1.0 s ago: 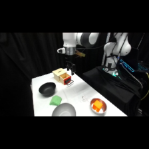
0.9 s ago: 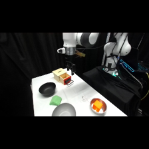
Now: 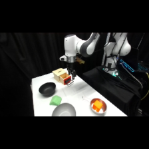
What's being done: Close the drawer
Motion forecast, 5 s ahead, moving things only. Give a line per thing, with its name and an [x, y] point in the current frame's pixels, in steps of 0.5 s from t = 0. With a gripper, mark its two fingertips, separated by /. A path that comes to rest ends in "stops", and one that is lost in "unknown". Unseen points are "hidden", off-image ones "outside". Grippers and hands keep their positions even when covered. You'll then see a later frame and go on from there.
red-fronted wooden drawer: [64, 78] [64, 78] [64, 78] [64, 78] [64, 78] [64, 78] [63, 78] [61, 76] [60, 74] stops
black robot gripper: [69, 75]/[73, 79] [71, 80]/[73, 82] [71, 83]/[72, 84] [71, 84]/[72, 85] [71, 86]/[72, 87] [72, 88]/[73, 88] [71, 87]/[72, 88] [68, 83]/[69, 84] [66, 80]/[66, 81] [65, 79]/[66, 79] [64, 76]/[65, 76]

